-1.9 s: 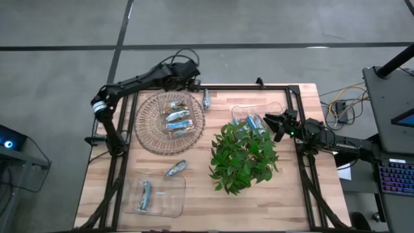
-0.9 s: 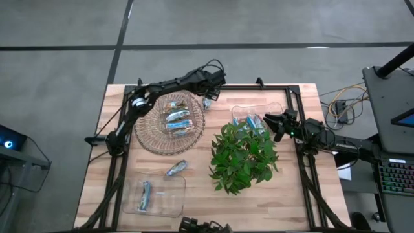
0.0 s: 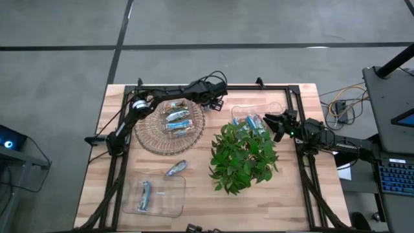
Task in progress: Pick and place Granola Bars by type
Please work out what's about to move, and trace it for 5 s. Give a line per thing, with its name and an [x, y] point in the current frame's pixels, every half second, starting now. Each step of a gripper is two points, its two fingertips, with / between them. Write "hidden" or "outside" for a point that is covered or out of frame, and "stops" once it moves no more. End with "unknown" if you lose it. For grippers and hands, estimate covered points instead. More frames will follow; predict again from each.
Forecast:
robot's left gripper: [201, 99]/[209, 103] [202, 102]/[210, 105] [201, 105]/[210, 108] [201, 106]/[210, 109] [206, 107]/[207, 107] [207, 105]/[207, 105] [208, 97]/[208, 97] [198, 98]/[198, 98] [179, 122]/[179, 122] [164, 154]/[164, 154] [156, 182]/[156, 182]

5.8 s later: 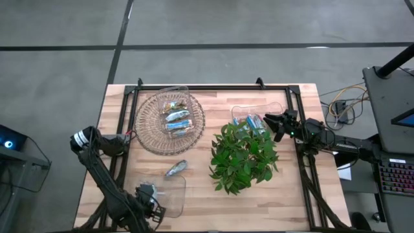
silver-blue granola bar: [176, 168] [176, 168] [176, 168] [176, 168] [176, 168] [176, 168] [176, 168] [176, 168] [175, 167] [175, 163] [178, 155]
robot's left gripper: [150, 208]/[150, 208] [149, 208]/[149, 209] [145, 202]/[153, 206] [157, 185]/[162, 193] [168, 175]/[171, 183] [170, 160]/[173, 166] [176, 157]/[178, 164] [174, 159]/[176, 166] [176, 163]/[178, 170] [180, 162]/[180, 162] [180, 152]/[180, 152]

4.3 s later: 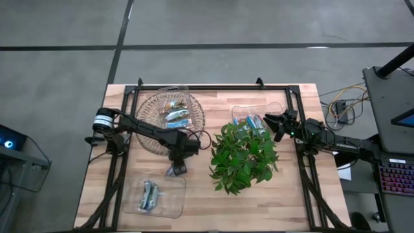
silver-blue granola bar: [174, 166] [177, 158] [180, 151] [177, 156] hidden hidden hidden [163, 199] stops
robot's left gripper: [177, 162]/[178, 166] [181, 156]/[181, 157] [183, 148]/[183, 148] [179, 149]/[179, 149] [170, 172]/[170, 172] [168, 193]/[168, 193] [165, 196]/[165, 196] [162, 195]/[162, 195] [164, 197]/[165, 198] [163, 194]/[168, 200] [159, 191]/[163, 204]

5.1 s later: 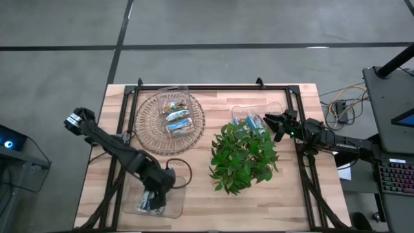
robot's left gripper: [159, 190]/[162, 203] [158, 170]/[154, 184] [152, 158]/[146, 171] [147, 155]/[140, 168] [152, 152]/[146, 165] [157, 148]/[152, 161] [158, 132]/[159, 145] [161, 144]/[159, 157] stops

